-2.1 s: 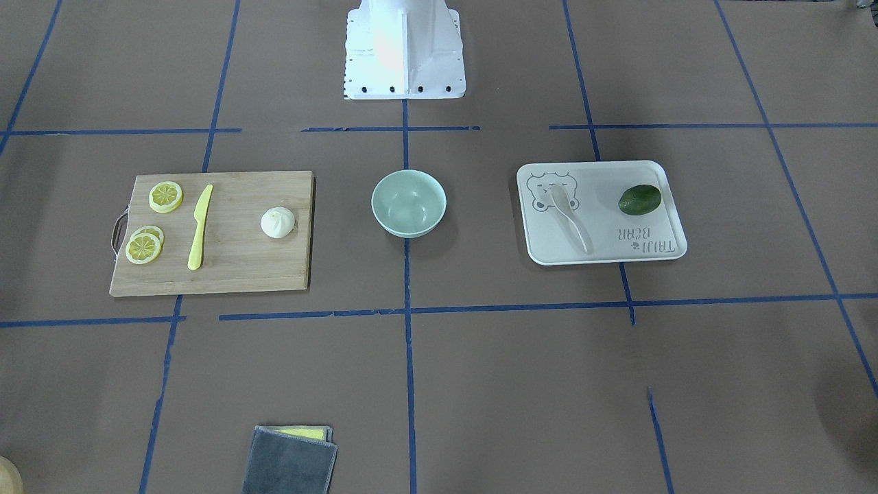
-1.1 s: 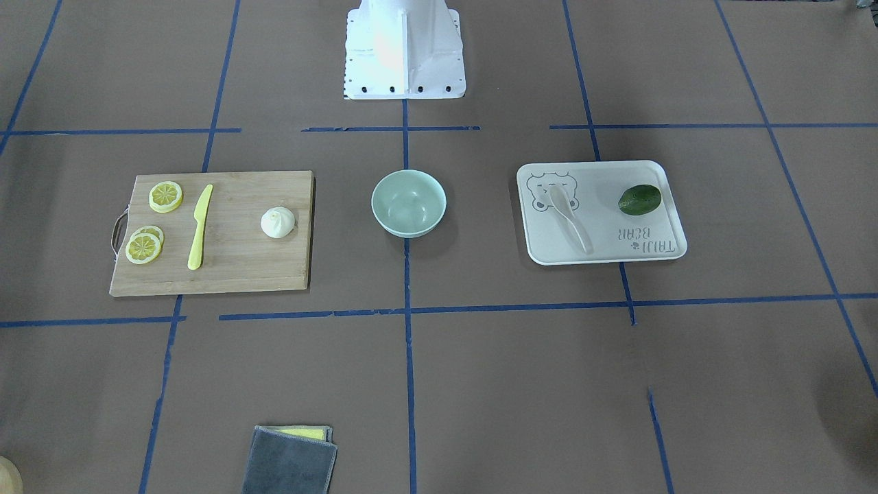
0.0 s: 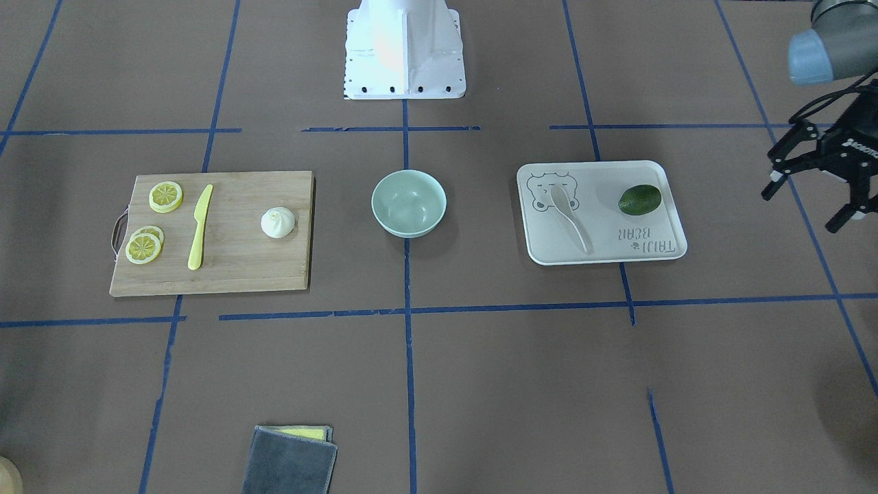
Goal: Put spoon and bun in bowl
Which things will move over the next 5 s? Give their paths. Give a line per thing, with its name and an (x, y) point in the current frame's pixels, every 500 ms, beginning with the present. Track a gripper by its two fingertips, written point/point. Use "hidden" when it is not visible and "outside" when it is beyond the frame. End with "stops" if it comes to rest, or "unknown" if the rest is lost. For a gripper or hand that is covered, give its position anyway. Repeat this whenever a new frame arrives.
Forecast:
white spoon: (569, 217) (569, 217) (569, 217) (569, 217) (570, 217) (571, 219) (562, 219) (515, 217) (468, 215) (439, 215) (431, 216)
robot's left gripper: (827, 229)/(766, 200) (701, 224)/(649, 207) (625, 221)/(581, 223) (596, 221)/(562, 226) (592, 229)/(563, 234) (586, 233)/(567, 236) (578, 233)/(570, 234) (529, 226)/(520, 228) (463, 226)/(454, 229) (437, 218)/(426, 221) (459, 207)/(414, 215)

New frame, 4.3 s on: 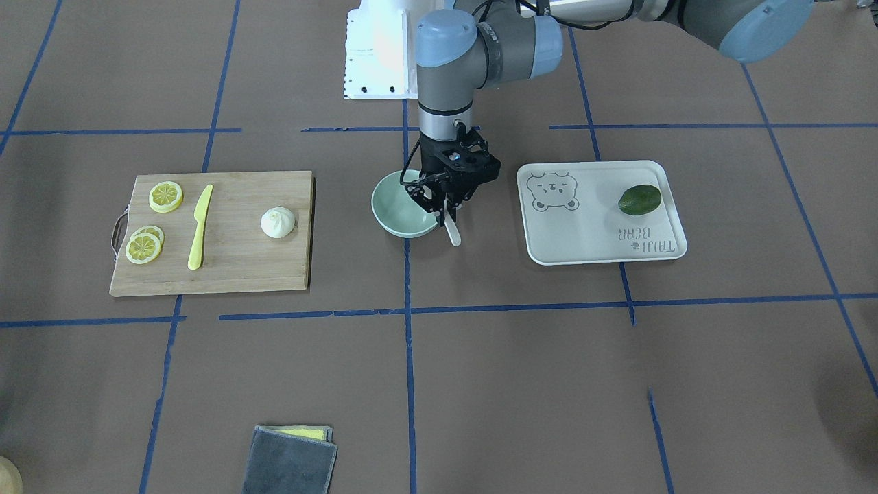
white spoon: (443, 214) (435, 215) (427, 216) stops
white bun: (277, 222) (277, 222) (277, 222) (277, 222) (277, 222) (277, 222) (277, 222) (277, 222) (277, 222) (279, 222) (298, 219)
robot's left gripper: (441, 220)/(432, 223) (446, 214)/(418, 222) (499, 210)/(445, 210) (716, 249)/(649, 227) outside outside outside outside outside stops
robot's right gripper: outside outside outside outside outside (107, 212)/(44, 237) (267, 212)/(212, 226) (311, 222)/(264, 231) (298, 226)/(263, 232) (293, 226)/(268, 230) (307, 224)/(299, 225)

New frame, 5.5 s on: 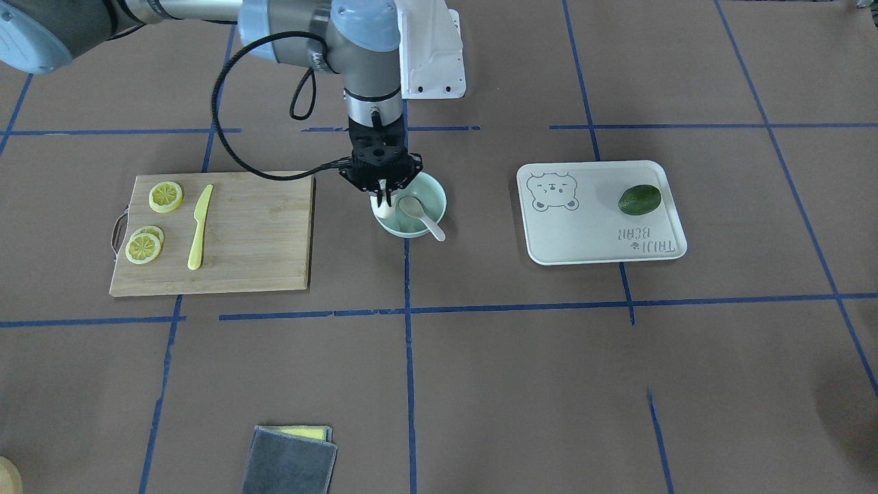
robot's right gripper: (387, 207)/(381, 207) (417, 201)/(411, 201) (423, 202)/(393, 202) (435, 193)/(386, 195) (344, 232)/(284, 242) (59, 282)/outside outside outside outside stops

